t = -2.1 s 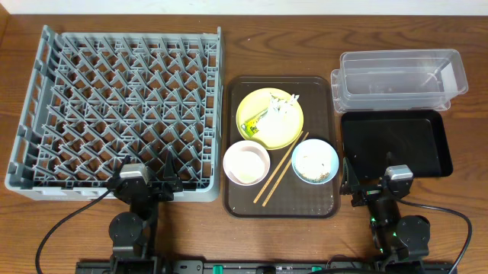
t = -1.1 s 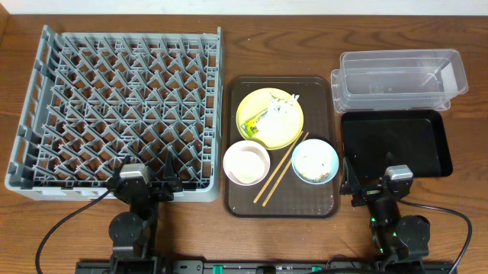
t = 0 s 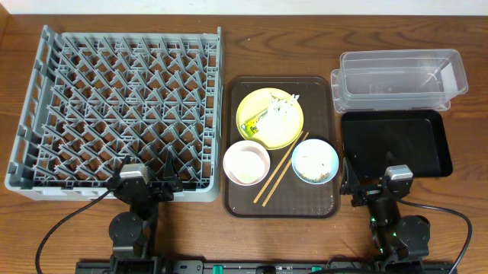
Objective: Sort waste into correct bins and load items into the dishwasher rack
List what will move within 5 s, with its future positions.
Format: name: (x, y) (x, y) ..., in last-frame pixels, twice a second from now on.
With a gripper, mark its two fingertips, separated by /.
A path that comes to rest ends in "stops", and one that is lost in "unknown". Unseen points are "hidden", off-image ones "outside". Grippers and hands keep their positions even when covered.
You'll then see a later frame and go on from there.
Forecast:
yellow-green snack wrapper: (258, 120) (258, 120) (258, 120) (258, 120) (258, 120) (258, 120) (258, 120) (258, 120) (258, 120) (255, 120) (274, 112)
robot's left gripper: (130, 150)/(172, 150) (130, 150)/(172, 150) (130, 150)/(172, 150) (130, 150)/(172, 150) (128, 148)/(170, 146) (145, 139)/(185, 137) (145, 138)/(185, 134) stops
robot's right gripper: (346, 159)/(385, 155) (346, 159)/(385, 155) (346, 159)/(385, 155) (347, 159)/(386, 154) (349, 157)/(387, 155) (348, 152)/(387, 154) (346, 146)/(384, 147) (301, 108)/(329, 103) (258, 105)/(286, 106) (250, 116)/(276, 121) (265, 117)/(267, 117)

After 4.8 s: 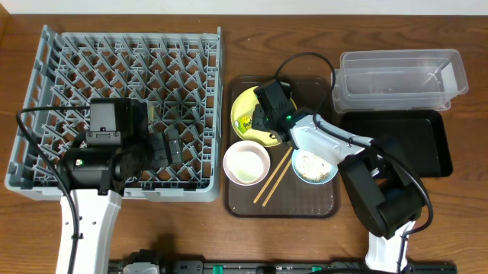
yellow-green snack wrapper: (252, 119) (307, 101) (361, 84) (384, 92) (390, 94) stops
crumpled white tissue: hidden hidden (371, 59) hidden hidden hidden hidden (400, 84) stops
light blue bowl: (315, 161) (315, 161) (315, 161) (315, 161) (315, 161) hidden hidden hidden (315, 161) (319, 157) (352, 142)
rice food scraps: (313, 164) (313, 164) (313, 164) (313, 164) (313, 164) hidden hidden hidden hidden hidden (353, 148)
robot's right gripper: (258, 116)/(269, 118) (289, 93)/(289, 93) (377, 66)/(377, 66) (392, 63)/(419, 82) (369, 67)/(400, 80) (323, 124)/(350, 125) (293, 164)/(312, 159) (290, 173)/(301, 169) (295, 174)/(296, 174) (301, 158)/(301, 158) (336, 134)/(336, 134)

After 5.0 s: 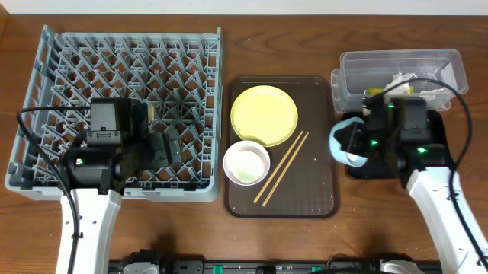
light blue bowl: (352, 142) (361, 139) (373, 136) (386, 137) (399, 139) (393, 135) (393, 123) (415, 129) (366, 122) (313, 104) (278, 104)
rice food scraps: (353, 148) (366, 148) (381, 151) (388, 154) (390, 153) (392, 152) stops
robot's right gripper: (336, 134)/(336, 134) (358, 131)/(358, 131) (376, 126)/(376, 126) (391, 127)/(391, 127) (418, 129)/(418, 129) (396, 124)/(396, 124) (405, 112)/(405, 112) (426, 118)/(426, 118) (374, 109)/(374, 109) (300, 107)/(300, 107) (261, 114)/(261, 114)

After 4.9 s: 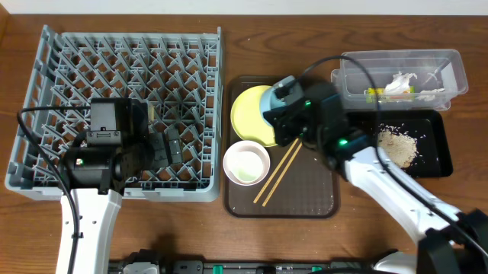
light blue bowl: (279, 104) (274, 107) (270, 107) stops
white cup: (246, 164) (246, 164) (246, 164) (246, 164) (248, 165) (260, 155) (289, 116) (271, 120) (268, 123) stops
robot's left gripper: (146, 138)/(186, 134) (146, 138)/(186, 134) (148, 134)/(187, 131) (153, 135)/(193, 132) (148, 144)/(188, 138) (148, 144)/(188, 138) (199, 122)/(229, 122) (252, 123)/(258, 123) (278, 129)/(283, 132) (280, 130)/(286, 132) (281, 124)/(289, 128)
robot's right gripper: (264, 114)/(264, 114) (258, 121)/(263, 119) (260, 129)/(279, 119) (279, 138)/(299, 128) (256, 166)/(269, 160) (262, 159)/(262, 159) (307, 116)/(307, 116) (282, 114)/(282, 114) (278, 117)/(278, 117) (278, 120)/(278, 120) (279, 123)/(279, 123)

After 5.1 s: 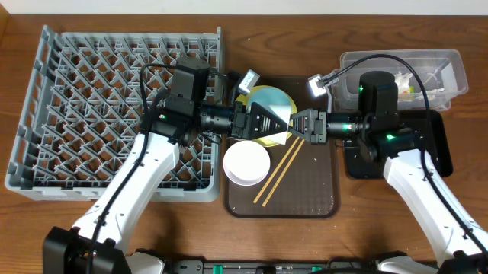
white cup: (269, 123) (271, 125) (259, 112) (183, 132) (153, 145) (153, 149) (153, 151) stops
robot's left gripper: (281, 123)/(289, 127) (281, 123)/(289, 126) (260, 109)/(275, 110) (162, 112)/(186, 106) (142, 134)/(167, 126) (145, 139)/(169, 132) (139, 142)/(171, 132) (135, 139)/(169, 128) (165, 117)/(205, 115) (247, 140)/(281, 156) (265, 163)/(286, 172)
robot's right gripper: (278, 124)/(278, 124) (277, 125)/(277, 125) (277, 137)/(282, 137) (290, 143)/(298, 142) (295, 144)/(305, 144) (296, 144)/(305, 144) (295, 145)/(306, 144) (298, 147)/(314, 147) (320, 154)/(346, 155) (354, 151)/(390, 161) (362, 153)/(399, 164)

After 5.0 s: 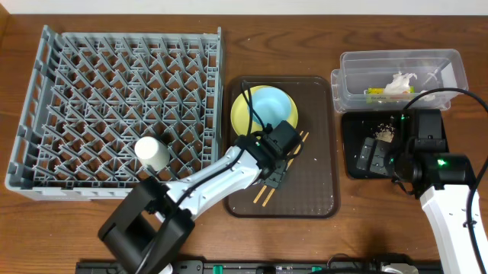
pale pink bowl: (246, 163) (246, 163) (246, 158) (242, 114) (213, 53) (190, 30) (186, 42) (183, 53) (181, 52) stops
robot's left gripper: (265, 163)/(286, 172) (275, 167)/(280, 170) (278, 173)/(279, 174) (272, 112)/(273, 112) (227, 29)/(228, 29) (186, 21)/(186, 21) (183, 31)/(183, 30) (178, 34)/(178, 34) (178, 36)/(178, 35) (172, 35)/(172, 34) (172, 36)/(172, 35)

